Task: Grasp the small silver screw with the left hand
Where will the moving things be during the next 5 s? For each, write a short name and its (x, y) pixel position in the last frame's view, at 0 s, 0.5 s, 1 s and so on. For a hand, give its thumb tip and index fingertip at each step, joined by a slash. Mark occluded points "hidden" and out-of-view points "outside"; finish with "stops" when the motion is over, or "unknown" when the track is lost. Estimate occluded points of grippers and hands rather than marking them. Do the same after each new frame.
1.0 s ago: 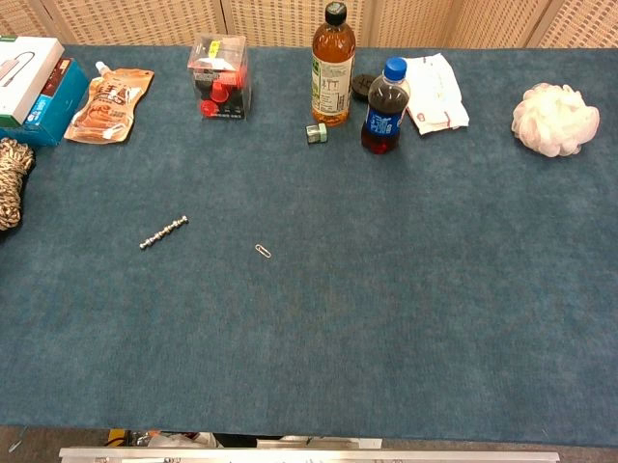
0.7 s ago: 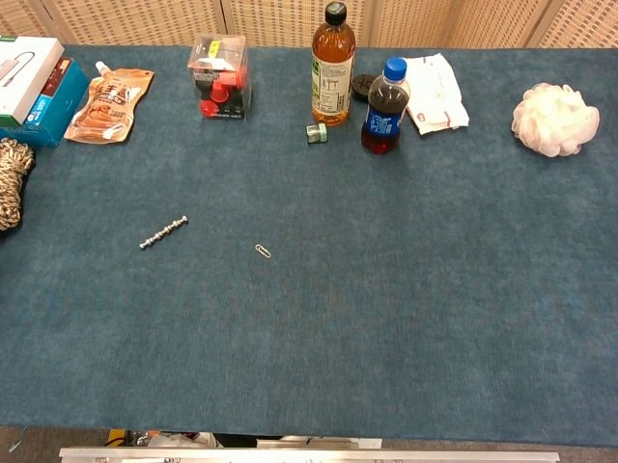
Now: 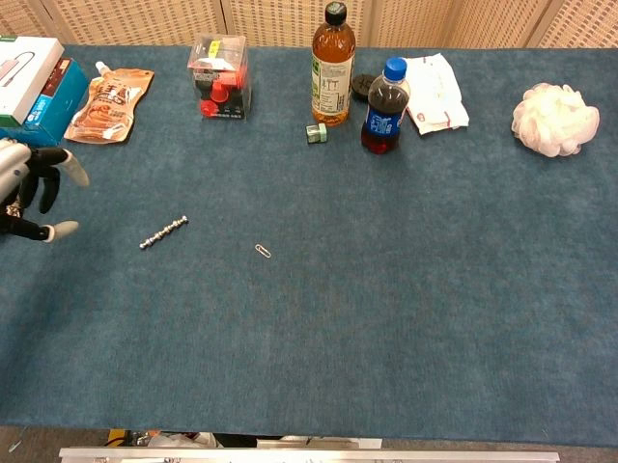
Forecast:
small silver beaded screw: (163, 232) (163, 232) (163, 232) (160, 228) (150, 221) stops
left five-fingered robot hand: (75, 226)/(86, 183) (140, 241)/(157, 198) (161, 246)/(182, 200) (151, 235)/(169, 191) (130, 222)/(146, 180) (132, 232)/(140, 205) (136, 228)/(138, 212) stops

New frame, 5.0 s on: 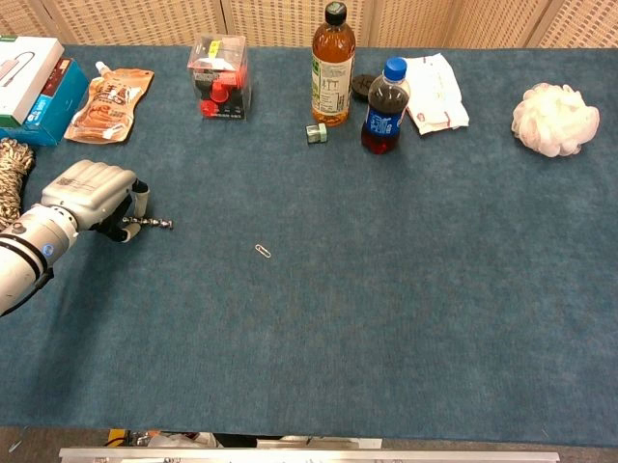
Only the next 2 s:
small silver beaded screw: (148, 222) (150, 221) (177, 225) (204, 230) (232, 234)
left five-fingered robot hand: (138, 227)/(139, 215) (140, 227)/(140, 216) (167, 231)/(168, 220) (193, 234)/(195, 224) (220, 238)/(223, 228)

